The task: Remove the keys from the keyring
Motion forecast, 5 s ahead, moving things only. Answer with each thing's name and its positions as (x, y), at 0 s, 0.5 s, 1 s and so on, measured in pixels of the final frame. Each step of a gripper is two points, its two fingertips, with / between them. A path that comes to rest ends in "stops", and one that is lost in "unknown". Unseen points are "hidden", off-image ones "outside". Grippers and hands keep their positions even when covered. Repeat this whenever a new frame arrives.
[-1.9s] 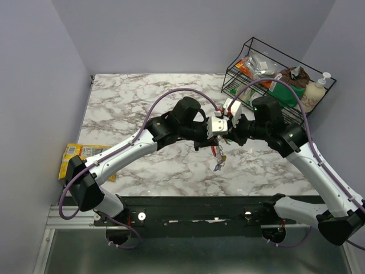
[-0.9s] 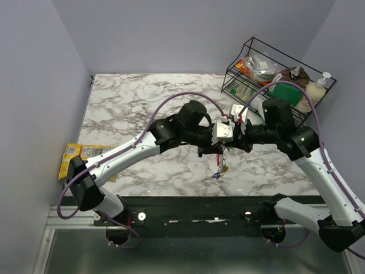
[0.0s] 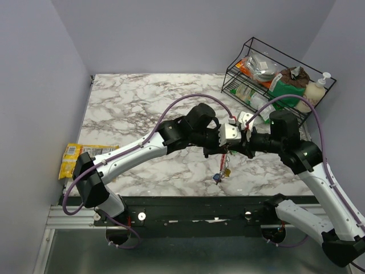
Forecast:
red-handled keyring with tagged keys: (224, 164) (221, 160) (222, 169) (220, 167) (221, 170) (218, 167) (220, 163) (223, 162) (227, 165) (229, 155) (226, 152)
robot's left gripper: (227, 152)/(227, 152) (224, 149)/(224, 149) (224, 157)/(224, 157) (221, 159)/(221, 159) (221, 159)/(221, 159) (220, 159)/(220, 159) (223, 159)/(223, 159) (226, 156)/(226, 156) (231, 153)/(231, 153) (229, 147)/(229, 147) (227, 141)/(227, 141)
robot's right gripper: (227, 147)/(227, 147) (224, 142)/(224, 142) (223, 149)/(223, 149) (221, 150)/(221, 150) (222, 150)/(222, 150) (223, 149)/(223, 149) (230, 150)/(230, 150) (236, 148)/(236, 148) stops

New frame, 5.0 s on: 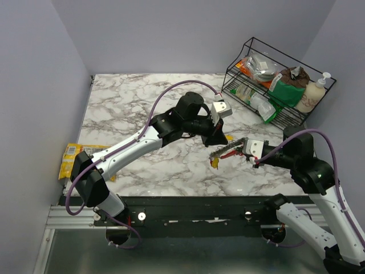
red-handled keyring with tagged keys: (226, 152) (224, 152) (227, 150) (217, 166) (220, 168) (222, 157) (222, 153) (221, 151) (221, 148) (226, 146) (231, 145)
robot's left gripper: (227, 141)/(227, 141) (227, 139)/(227, 139) (228, 143)/(228, 143) (225, 136)/(225, 136) (222, 130)/(222, 130) (222, 134)/(225, 141) (224, 139)/(225, 147) (225, 139)/(227, 149) (224, 138)/(226, 148) (226, 141)/(227, 151) (228, 143)/(229, 153)
robot's right gripper: (236, 149)/(236, 149) (232, 143)/(232, 143) (229, 140)/(229, 140) (227, 154)/(227, 154) (228, 152)/(228, 152) (228, 146)/(228, 146) (229, 142)/(229, 142) (228, 139)/(228, 139) (228, 133)/(228, 133) (230, 131)/(230, 131) (232, 129)/(232, 129)

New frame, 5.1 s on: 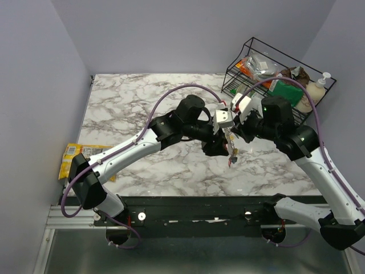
red-handled keyring with tagged keys: (231, 146) (226, 147) (227, 154) (225, 163) (226, 161) (228, 164) stops
robot's left gripper: (228, 144)/(229, 154) (226, 136)/(230, 146) (214, 141)/(218, 151) (206, 146)/(211, 156) (216, 138)/(219, 150) (219, 145)/(223, 156) (216, 152)/(220, 164) (219, 151)/(223, 163) (219, 151)/(223, 163) (221, 156)/(222, 159) (222, 157)/(222, 157)
robot's right gripper: (232, 129)/(232, 129) (233, 130)/(233, 130) (230, 144)/(230, 144) (225, 150)/(225, 150) (224, 157)/(224, 157) (223, 158)/(223, 158) (224, 156)/(224, 156) (224, 156)/(224, 156) (223, 157)/(223, 157) (224, 155)/(224, 155) (225, 154)/(225, 154)

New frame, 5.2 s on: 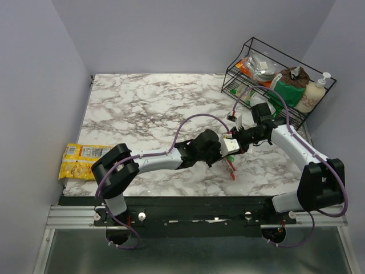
red-handled keyring with tagged keys: (229, 162) (227, 159) (227, 157) (227, 156) (225, 158) (223, 160) (223, 161) (224, 161) (224, 163) (221, 162) (214, 151)
robot's left gripper: (221, 156)/(221, 156) (221, 154)/(221, 154) (223, 151)/(223, 151) (223, 149)/(223, 149) (221, 150)/(221, 150) (217, 153)/(217, 153) (217, 154)/(217, 154) (217, 156)/(217, 156) (218, 158)/(218, 158) (222, 161)/(222, 161) (211, 145)/(211, 145)
robot's right gripper: (225, 154)/(225, 154) (227, 151)/(227, 151) (229, 149)/(229, 149) (229, 147)/(229, 147) (227, 148)/(227, 148) (227, 152)/(227, 152) (225, 151)/(225, 151) (223, 152)/(223, 152) (223, 153)/(223, 153) (221, 152)/(221, 152) (226, 159)/(226, 159)

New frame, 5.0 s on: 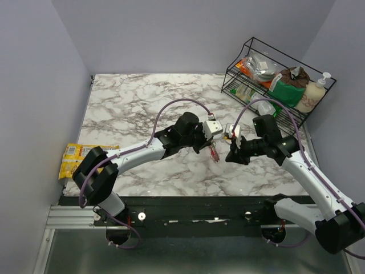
red-handled keyring with tagged keys: (214, 151) (212, 160) (214, 158) (215, 157) (214, 156) (214, 154) (214, 153) (216, 155) stops
robot's left gripper: (211, 144)/(211, 144) (210, 152)/(210, 152) (212, 154)/(212, 154) (214, 150)/(214, 150) (214, 149)/(214, 149) (214, 148)/(214, 148) (215, 146)/(215, 146) (216, 146)/(216, 146) (216, 146)/(216, 146) (216, 146)/(216, 146) (218, 149)/(218, 149)
robot's right gripper: (225, 160)/(225, 159) (225, 155)/(226, 150) (220, 159)/(220, 149) (217, 162)/(218, 148) (215, 156)/(218, 143) (213, 158)/(216, 145) (213, 154)/(215, 146) (215, 148)/(215, 148) (218, 146)/(218, 146) (221, 144)/(221, 144) (223, 145)/(223, 145)

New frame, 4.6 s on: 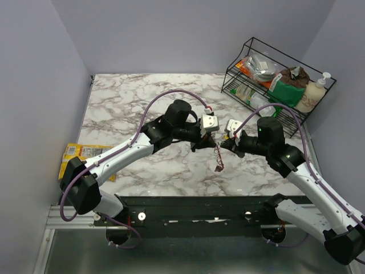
red-handled keyring with tagged keys: (218, 154) (218, 156) (218, 158) (217, 162) (217, 166) (217, 166) (218, 169) (219, 172) (220, 174) (224, 176) (228, 177)
robot's left gripper: (216, 146)/(216, 146) (218, 150)/(218, 150) (217, 150)/(217, 150) (216, 157)/(216, 157) (216, 158)/(216, 158) (216, 157)/(216, 157) (218, 159)/(218, 159) (219, 164)/(219, 164) (220, 165)/(220, 165) (223, 168)/(223, 168) (224, 171)/(224, 171)
robot's right gripper: (221, 143)/(221, 143) (222, 145)/(222, 145) (222, 147)/(222, 147) (220, 153)/(220, 153) (220, 156)/(220, 156) (220, 157)/(220, 157) (222, 160)/(222, 160) (222, 164)/(222, 164) (222, 165)/(222, 165) (226, 168)/(226, 168) (228, 167)/(228, 167)

